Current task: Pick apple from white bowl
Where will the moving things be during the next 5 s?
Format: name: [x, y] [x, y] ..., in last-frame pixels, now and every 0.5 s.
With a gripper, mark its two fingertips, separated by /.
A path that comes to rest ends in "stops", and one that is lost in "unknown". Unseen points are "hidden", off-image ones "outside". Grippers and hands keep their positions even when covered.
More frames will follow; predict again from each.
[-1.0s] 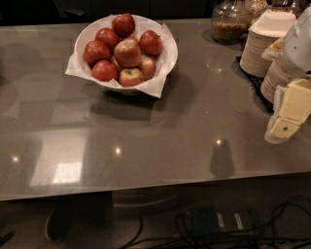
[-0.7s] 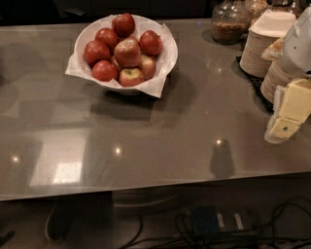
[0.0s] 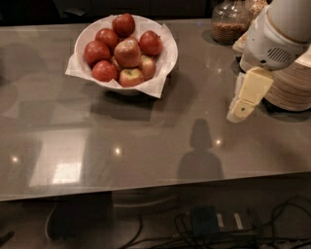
robot gripper with cream fingers: [233, 119]/[234, 47] [207, 98]/[213, 34] [183, 79]/[195, 19] [165, 69]/[178, 14] [156, 66]/[169, 13] [151, 68]/[164, 15] [139, 67]/[149, 24] [129, 66]/[134, 35] [122, 70]/[128, 38] [120, 70]/[124, 41] [119, 67]/[123, 41]

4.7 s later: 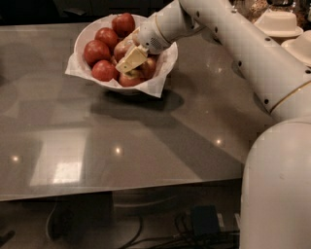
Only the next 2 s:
large red-yellow apple: [127, 53] [127, 53] [126, 53] [127, 51] [133, 45]
robot gripper with cream fingers: [119, 69]/[123, 41] [119, 66]/[123, 41] [119, 65]/[122, 41] [121, 64]/[124, 38] [131, 58]/[131, 31]

